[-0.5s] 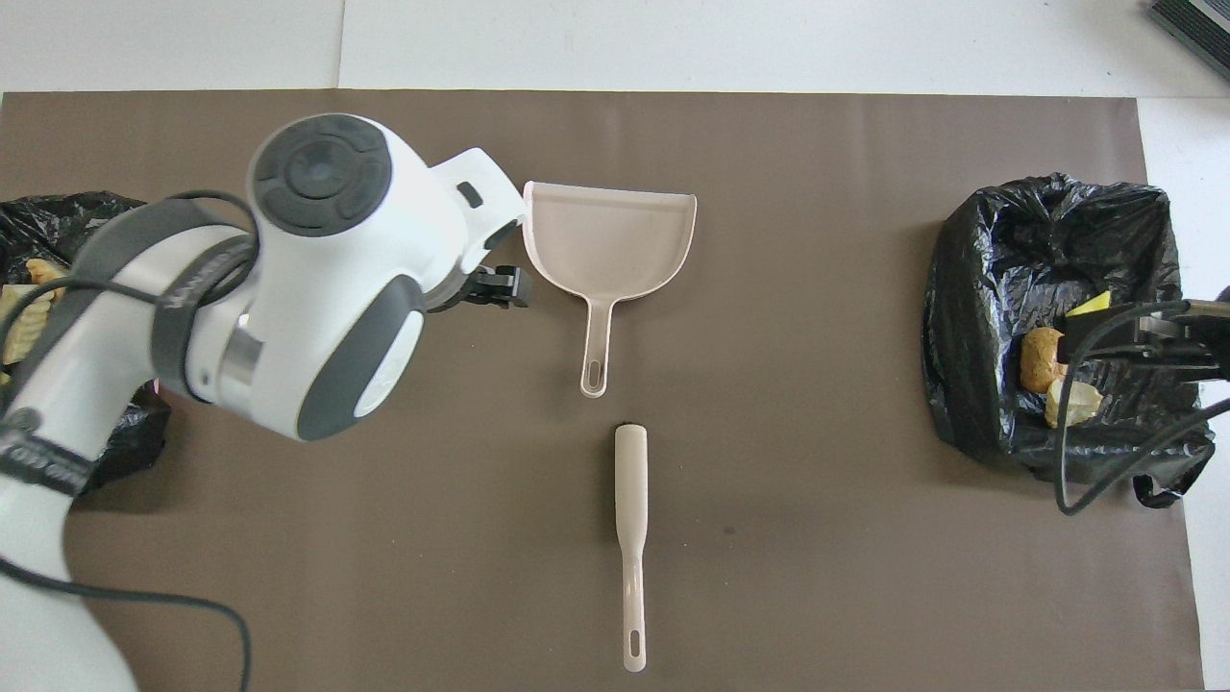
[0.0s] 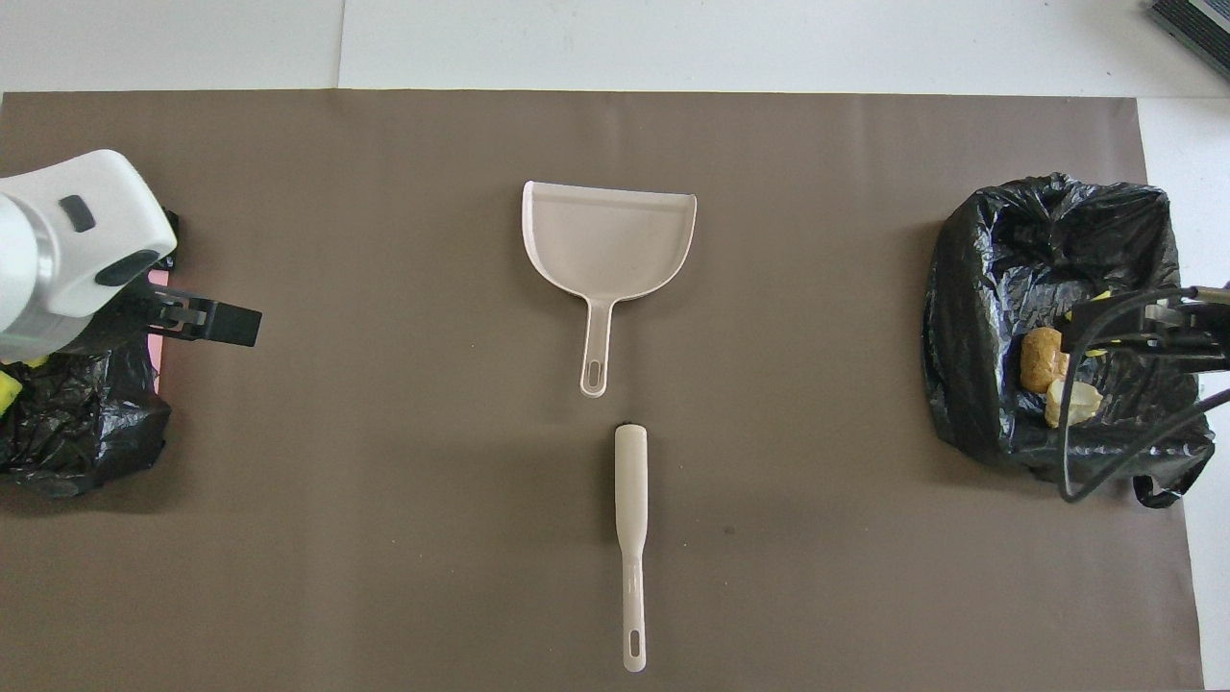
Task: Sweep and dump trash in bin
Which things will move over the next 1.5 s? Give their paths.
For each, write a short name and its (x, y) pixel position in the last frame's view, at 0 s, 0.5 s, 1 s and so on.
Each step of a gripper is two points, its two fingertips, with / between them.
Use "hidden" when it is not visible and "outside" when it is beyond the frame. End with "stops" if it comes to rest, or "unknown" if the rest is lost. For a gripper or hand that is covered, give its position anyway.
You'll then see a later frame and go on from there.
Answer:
robot's left gripper: (250, 326)/(147, 307) (102, 354)/outside (108, 340)/outside (106, 340)/outside

